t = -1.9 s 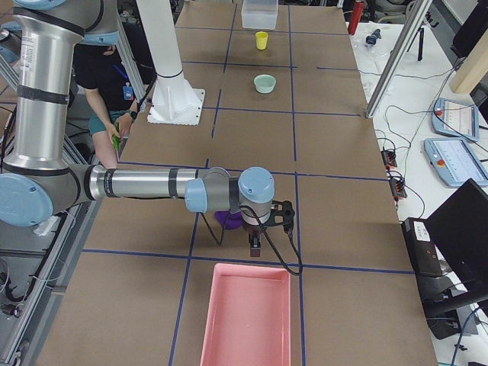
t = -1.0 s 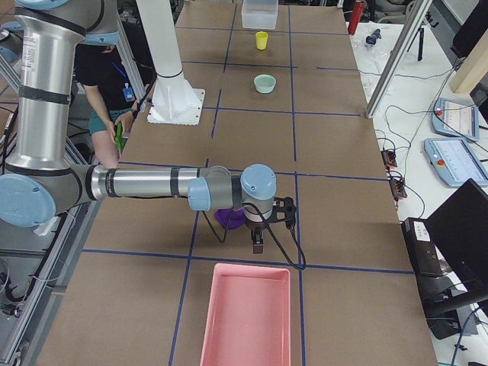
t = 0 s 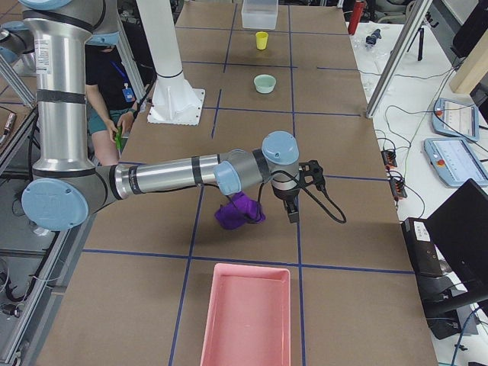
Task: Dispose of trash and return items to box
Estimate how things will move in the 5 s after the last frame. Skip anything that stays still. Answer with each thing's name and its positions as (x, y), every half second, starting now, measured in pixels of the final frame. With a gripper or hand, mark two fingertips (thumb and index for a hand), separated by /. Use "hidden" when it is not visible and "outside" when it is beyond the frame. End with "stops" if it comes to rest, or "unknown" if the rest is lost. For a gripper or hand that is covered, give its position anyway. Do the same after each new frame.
yellow cup: (262, 40) (262, 40) (262, 40) (262, 40) (262, 39) (263, 28) (265, 17) (268, 6) (266, 5) (259, 8) (255, 10)
robot's left gripper: outside (282, 16)/(276, 22) (268, 27)/(265, 31) (262, 34)/(260, 37) (261, 38)/(260, 39) (260, 33)/(260, 33) (266, 12)/(266, 13) outside (268, 3)/(268, 3) (260, 10)/(260, 11) (256, 11)/(254, 12)

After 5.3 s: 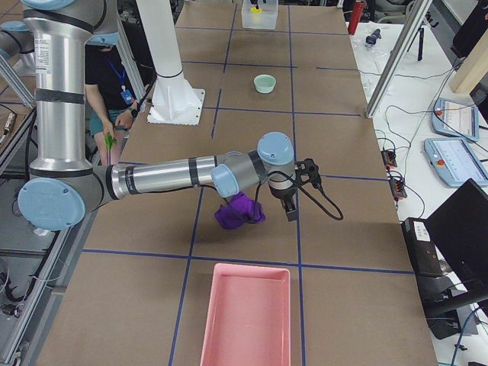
purple cloth: (239, 212) (239, 212) (239, 212) (239, 213) (240, 215) (242, 219) (244, 259) (246, 299) (248, 326) stops
robot's left gripper: (261, 8)/(256, 12) outside/(267, 7) outside/(273, 4) outside/(274, 3) outside/(274, 3) outside/(274, 3) outside/(274, 3) outside/(274, 3) outside/(276, 3) (281, 16)/(276, 21) (270, 43)/(268, 48)
robot's right gripper: (283, 195)/(290, 219) (283, 177)/(293, 197) (264, 183)/(273, 201) (242, 198)/(249, 209) (243, 204)/(245, 206) (249, 206)/(250, 207) (266, 216)/(267, 217) (262, 272)/(263, 273) (260, 277)/(271, 294) (273, 253)/(284, 281) (275, 248)/(285, 276)

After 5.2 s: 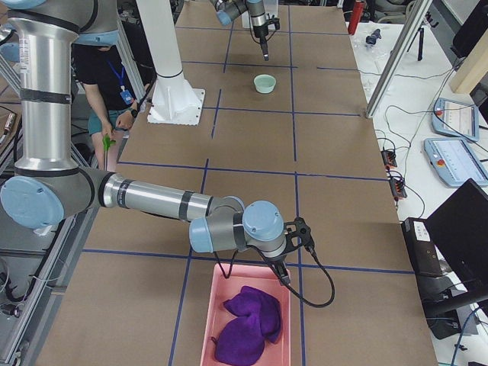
pale green bowl: (265, 83) (265, 83) (267, 72) (271, 61) (279, 33) (277, 15) (274, 1) (264, 1) (261, 3) (260, 5) (259, 7)
robot's left gripper: (265, 55)/(266, 60) (262, 73)/(264, 79) (262, 78)/(262, 79) (264, 66)/(264, 66) (281, 28)/(281, 28) (282, 2)/(282, 3) outside outside outside outside outside

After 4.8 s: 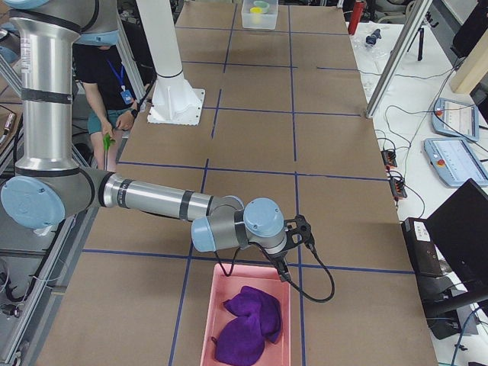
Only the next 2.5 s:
green-handled reacher tool: (106, 155) (105, 156) (99, 164) (94, 171) (97, 170) (101, 168)
hand on the left: (112, 135)/(106, 140) (111, 134)/(105, 139) (103, 130)/(97, 133) (95, 125)/(90, 128) (99, 126)/(94, 130) (102, 127)/(98, 131)
robot's right gripper: (274, 247)/(284, 274) (274, 243)/(282, 270) (263, 247)/(266, 275) (262, 244)/(263, 272) stops

